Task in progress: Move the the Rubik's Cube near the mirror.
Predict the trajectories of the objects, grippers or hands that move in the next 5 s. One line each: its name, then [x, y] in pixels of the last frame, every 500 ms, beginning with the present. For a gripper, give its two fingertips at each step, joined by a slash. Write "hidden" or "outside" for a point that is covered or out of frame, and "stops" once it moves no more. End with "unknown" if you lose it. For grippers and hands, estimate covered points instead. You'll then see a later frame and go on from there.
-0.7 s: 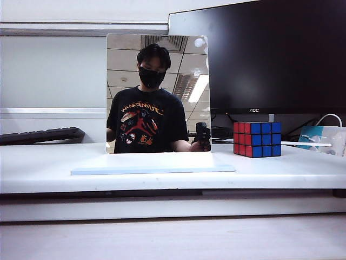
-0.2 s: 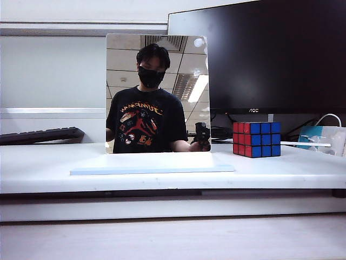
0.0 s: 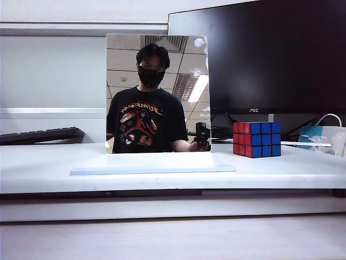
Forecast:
Rubik's Cube: [257, 139] [257, 139] [257, 139] [257, 139] [257, 139] [255, 135] [257, 121] [223, 113] [163, 121] [157, 139] [157, 141]
robot's left gripper: outside [9, 70]/[9, 70] [9, 70]/[9, 70] [16, 67]/[16, 67] [16, 67]/[17, 67] [16, 67]/[17, 67] [16, 67]/[16, 67] [9, 70]/[9, 70] stops
robot's right gripper: outside outside [297, 56]/[335, 69] [255, 98]/[293, 104] [238, 116]/[275, 122] [229, 130]/[268, 133] [237, 114]/[263, 116] [195, 96]/[227, 101] [143, 113]/[173, 118] [138, 130]/[170, 136] [150, 77]/[188, 83]

